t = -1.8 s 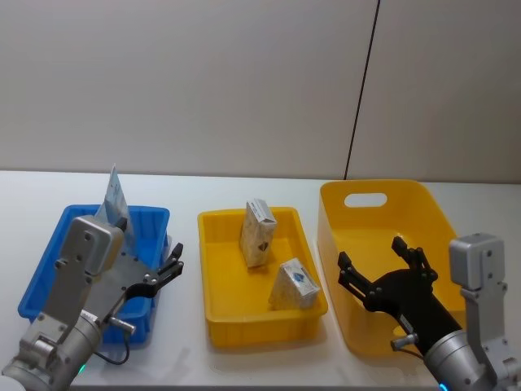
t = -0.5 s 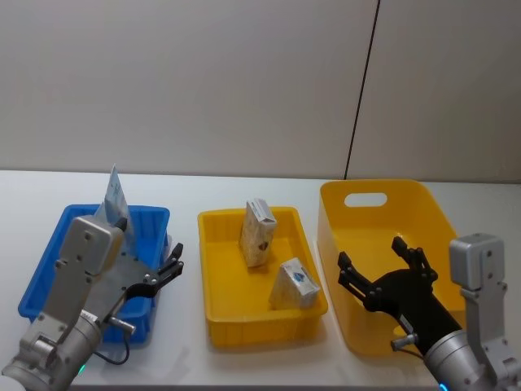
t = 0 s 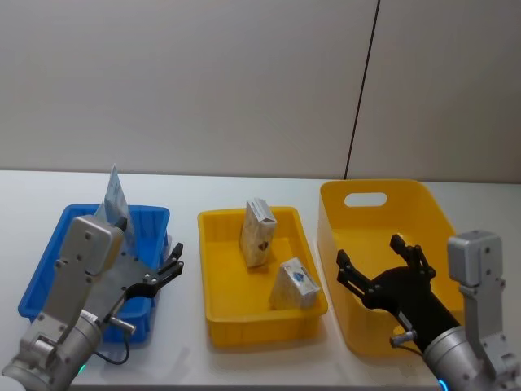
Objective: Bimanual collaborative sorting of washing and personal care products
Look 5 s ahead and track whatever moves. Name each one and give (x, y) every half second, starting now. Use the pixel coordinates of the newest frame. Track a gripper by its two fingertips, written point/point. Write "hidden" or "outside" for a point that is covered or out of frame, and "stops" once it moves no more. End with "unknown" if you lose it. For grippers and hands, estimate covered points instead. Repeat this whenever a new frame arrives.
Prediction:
small beige tissue pack: (294, 286) (294, 286) (294, 286) (294, 286) (294, 286) (294, 286) (294, 286) (294, 286) (294, 282) (301, 260) (310, 218)
robot's right gripper: (340, 253)/(392, 237) (321, 242)/(370, 225) (294, 234)/(341, 221) (280, 240)/(327, 232) (275, 254)/(322, 247) (274, 264)/(319, 256) (269, 270)/(311, 261) (273, 273)/(297, 268) (284, 272)/(295, 269) (291, 242)/(302, 238) (300, 199)/(311, 195)

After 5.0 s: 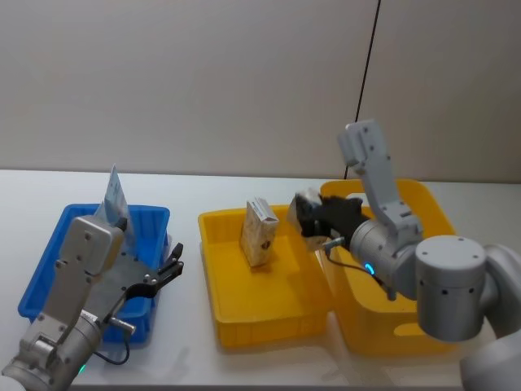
small beige tissue pack: (310, 218) (354, 179) (413, 183) (411, 266) (409, 294) stops
robot's left gripper: (126, 222)/(179, 248) (126, 222)/(179, 248) (126, 222)/(179, 248) (126, 222)/(179, 248) (126, 222)/(179, 248) (120, 222)/(173, 247) (92, 218)/(146, 236) (63, 212)/(118, 223) (49, 226)/(103, 229) (64, 240)/(113, 238) (86, 241)/(113, 240)
robot's right gripper: (300, 199)/(311, 195) (338, 158)/(351, 153) (406, 163)/(422, 159) (416, 179)/(460, 169) (406, 181)/(464, 163) (401, 188)/(460, 166) (399, 192)/(458, 168) stops

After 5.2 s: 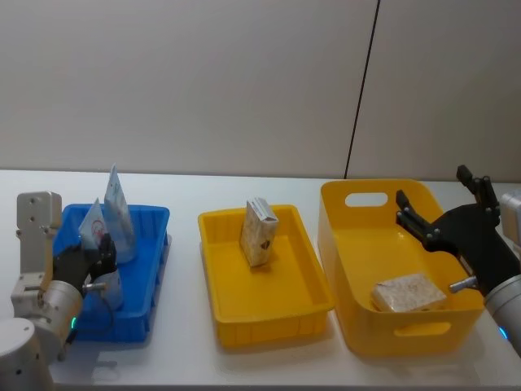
light blue and white tube: (101, 257) (96, 250) (95, 236) (110, 213) (149, 185) (197, 164) (238, 146) (251, 143) (259, 141) stops
robot's left gripper: (90, 240)/(107, 239) (85, 232)/(98, 232) (82, 219)/(94, 220) (99, 191)/(111, 193) (139, 161)/(151, 164) (192, 139)/(203, 144) (241, 126)/(251, 133) (255, 123)/(265, 130) (260, 122)/(269, 129) stops
robot's right gripper: (399, 193)/(458, 168) (399, 193)/(457, 168) (399, 193)/(458, 168) (399, 193)/(458, 168) (399, 193)/(458, 168) (399, 193)/(457, 168) (394, 194)/(452, 169) (361, 194)/(414, 164) (316, 193)/(365, 158) (287, 190)/(332, 153) (262, 189)/(303, 151)

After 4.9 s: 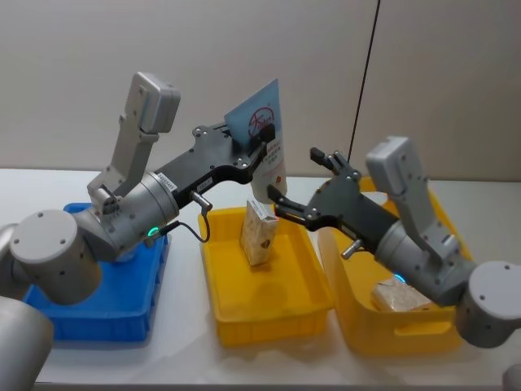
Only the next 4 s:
light blue and white tube: (261, 141) (261, 141) (260, 141) (265, 138) (299, 135) (356, 138) (414, 155) (444, 225) (450, 279)
robot's left gripper: (262, 122)/(271, 129) (262, 122)/(271, 129) (261, 120)/(273, 129) (253, 112)/(284, 136) (247, 109)/(289, 141) stops
robot's right gripper: (268, 189)/(310, 151) (246, 188)/(284, 150) (239, 178)/(265, 151) (250, 162)/(263, 149) (291, 147)/(300, 141) (348, 145)/(357, 140) (402, 161)/(428, 151) (425, 175)/(475, 160) (433, 180)/(486, 164)

